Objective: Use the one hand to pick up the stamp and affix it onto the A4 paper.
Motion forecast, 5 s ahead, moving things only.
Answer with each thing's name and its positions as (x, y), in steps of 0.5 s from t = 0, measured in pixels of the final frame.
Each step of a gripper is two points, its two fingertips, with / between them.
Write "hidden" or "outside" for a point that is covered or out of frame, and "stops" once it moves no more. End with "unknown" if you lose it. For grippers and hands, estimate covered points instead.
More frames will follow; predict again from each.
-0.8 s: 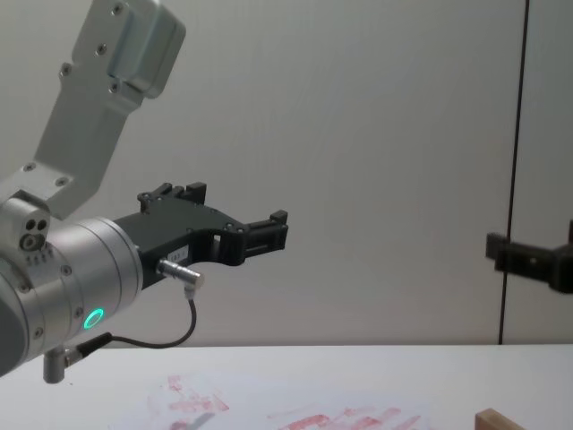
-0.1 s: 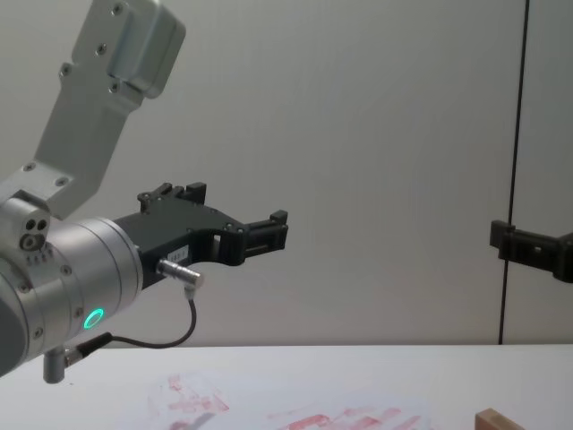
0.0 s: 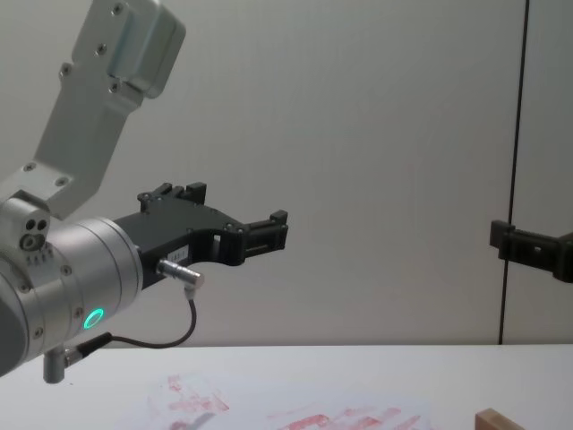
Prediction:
wooden block stamp: (500, 428) (500, 428) (500, 428) (500, 428) (500, 428) (500, 428) (500, 426) (474, 396) (407, 358) (352, 389) (336, 419)
robot's right gripper: (492, 235)/(571, 221) (502, 244)/outside (518, 318)/outside (498, 401)/(565, 374) outside/(541, 409) outside/(524, 424) outside (477, 411)/(491, 403) (392, 344)/(406, 338) (340, 395)/(354, 388) outside/(338, 424)

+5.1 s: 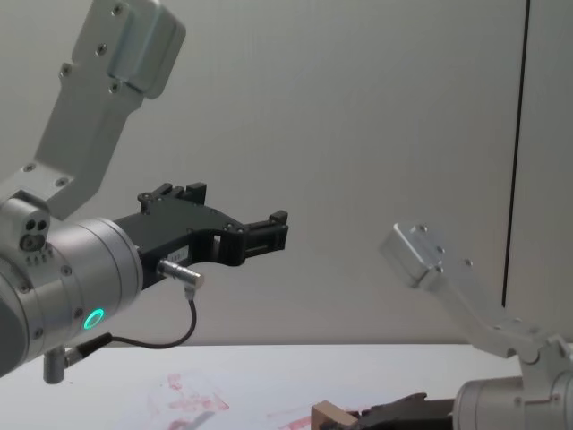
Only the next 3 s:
wooden block stamp: (334, 424) (337, 391) (369, 369) (402, 357) (454, 376) (495, 404) (505, 425)
robot's right gripper: outside/(337, 426) (325, 400)/(339, 393) (351, 355)/(365, 349) (389, 359)/(404, 353) (441, 373)/(456, 367) (484, 410)/(499, 403) (500, 427)/(516, 420)

